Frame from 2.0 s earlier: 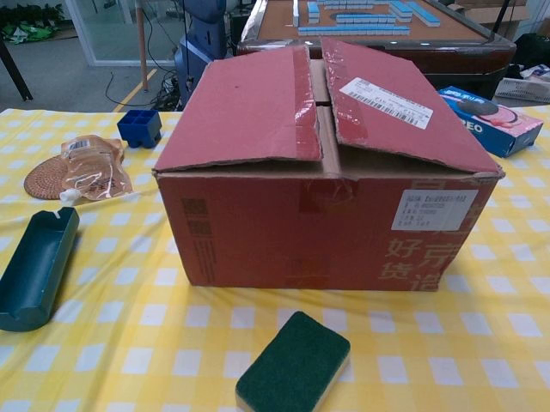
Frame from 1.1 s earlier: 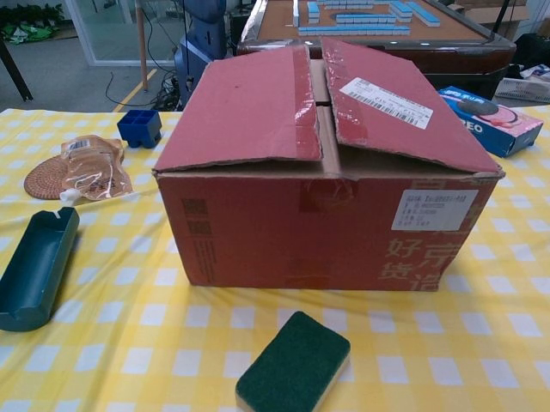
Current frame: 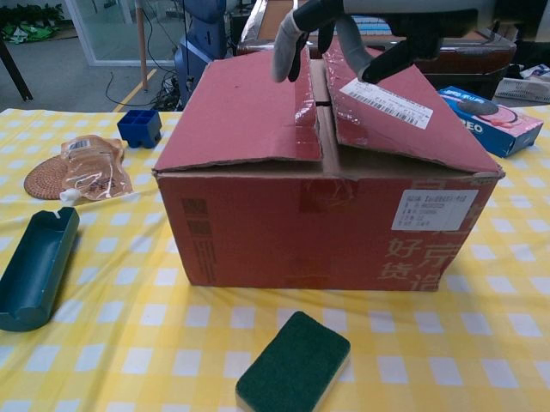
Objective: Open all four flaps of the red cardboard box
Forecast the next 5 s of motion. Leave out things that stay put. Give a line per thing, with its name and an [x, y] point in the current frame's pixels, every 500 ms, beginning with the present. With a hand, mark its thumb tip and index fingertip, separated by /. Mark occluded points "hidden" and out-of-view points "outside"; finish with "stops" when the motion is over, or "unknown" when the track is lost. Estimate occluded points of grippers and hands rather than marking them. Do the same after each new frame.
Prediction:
left robot hand: outside outside outside outside outside outside outside outside [46, 51]/[112, 33] [247, 51]/[304, 83] [317, 54]/[354, 91]
right robot hand: [343, 18]/[278, 79] [327, 59]/[281, 114] [345, 60]/[315, 119] [388, 3]/[350, 71] outside outside outside outside outside outside outside

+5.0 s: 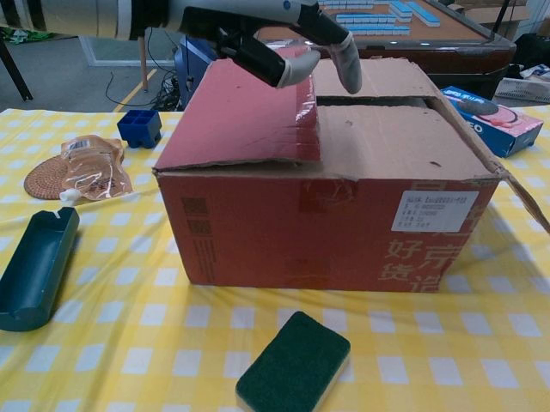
red cardboard box: [327, 170] [327, 170] [320, 173] [314, 175] stops
left robot hand: [317, 54]/[354, 91] [317, 86]/[342, 118] [308, 86]/[320, 123] [296, 45]/[297, 92] [227, 1]/[238, 33] outside outside outside outside outside outside
right robot hand: outside outside outside outside outside outside outside outside outside [531, 74]/[462, 9] [441, 92]/[385, 30]

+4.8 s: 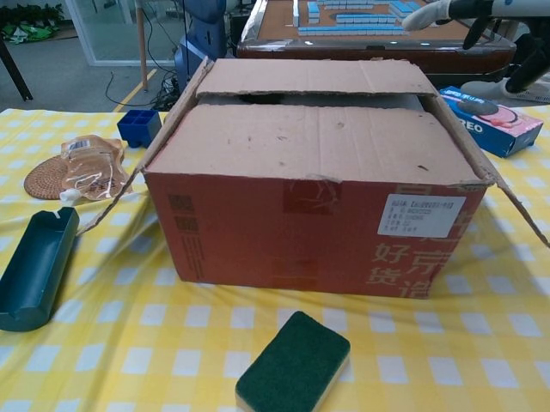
right robot hand: [463, 88]/[405, 26] [407, 98]/[357, 36] [398, 103]/[352, 45] [405, 54]/[367, 20] outside outside outside outside [486, 3]/[425, 15] [464, 22]/[400, 57] [434, 45]/[381, 89]

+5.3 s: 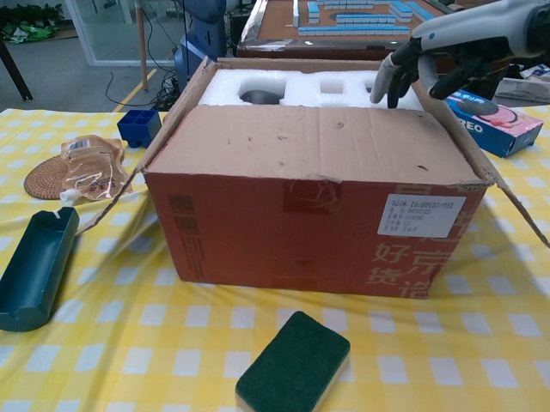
right robot hand: [425, 58]/[375, 100] [429, 62]/[378, 106] [444, 49]/[384, 93] [458, 24]/[387, 66] [467, 10]/[387, 49] outside outside outside outside [507, 2]/[433, 22] [548, 41]/[498, 63]

